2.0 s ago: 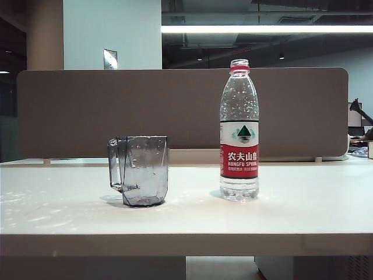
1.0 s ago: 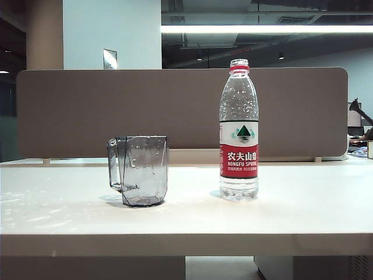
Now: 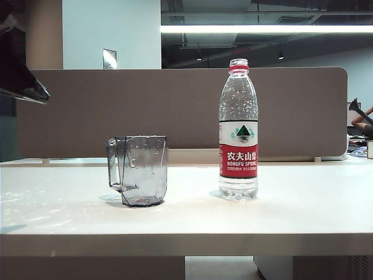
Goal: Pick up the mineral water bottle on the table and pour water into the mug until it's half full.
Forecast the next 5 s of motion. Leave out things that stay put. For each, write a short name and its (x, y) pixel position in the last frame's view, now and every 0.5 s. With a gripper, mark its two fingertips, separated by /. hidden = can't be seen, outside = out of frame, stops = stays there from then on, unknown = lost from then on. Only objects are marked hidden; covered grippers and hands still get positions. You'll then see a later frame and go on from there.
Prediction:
clear water bottle with red label: (239, 131) (239, 131) (239, 131) (239, 131) (239, 131) (239, 131) (239, 131) (242, 131) (238, 130) (232, 119) (224, 125)
robot's left gripper: (45, 98)/(45, 98) (68, 93)/(68, 93) (67, 87)/(67, 87) stops
robot's right gripper: outside outside (270, 46)/(287, 52) (241, 115)/(278, 118) (234, 147)/(273, 148) (223, 162)/(268, 163) (214, 159)/(256, 161) (226, 161)/(259, 163) (229, 163)/(250, 159) (238, 153)/(252, 137) (244, 150)/(249, 130)

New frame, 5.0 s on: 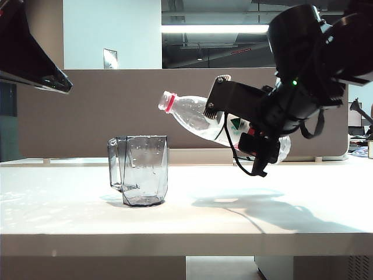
clear water bottle with red label: (224, 125) (221, 123) (221, 116) (222, 110) (222, 110) (221, 109) (211, 101) (204, 88) (215, 119) (216, 131) (215, 130)
robot's right gripper: (244, 150)/(249, 130) (241, 138)/(241, 118) (243, 129)/(240, 108) (242, 119)/(237, 98) (242, 119)/(236, 98) (242, 118)/(236, 98) (231, 119)/(234, 98) (201, 126)/(219, 121) (200, 150)/(219, 152) (200, 161)/(220, 163) (188, 165)/(226, 167)

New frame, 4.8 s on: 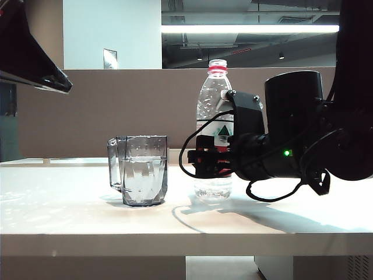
robot's left gripper: (67, 87)/(67, 87) (67, 87)/(67, 87) (67, 87)/(67, 87) (67, 87)/(67, 87) (67, 87)/(67, 87) (67, 87)/(67, 87) (67, 87)/(67, 87) (67, 87)/(67, 87) (67, 87)/(67, 87) (20, 88)/(20, 88) outside
robot's right gripper: (192, 161)/(222, 163) (198, 172)/(237, 174) (247, 152)/(269, 152) (301, 147)/(301, 147) (344, 157)/(345, 157) outside outside outside stops

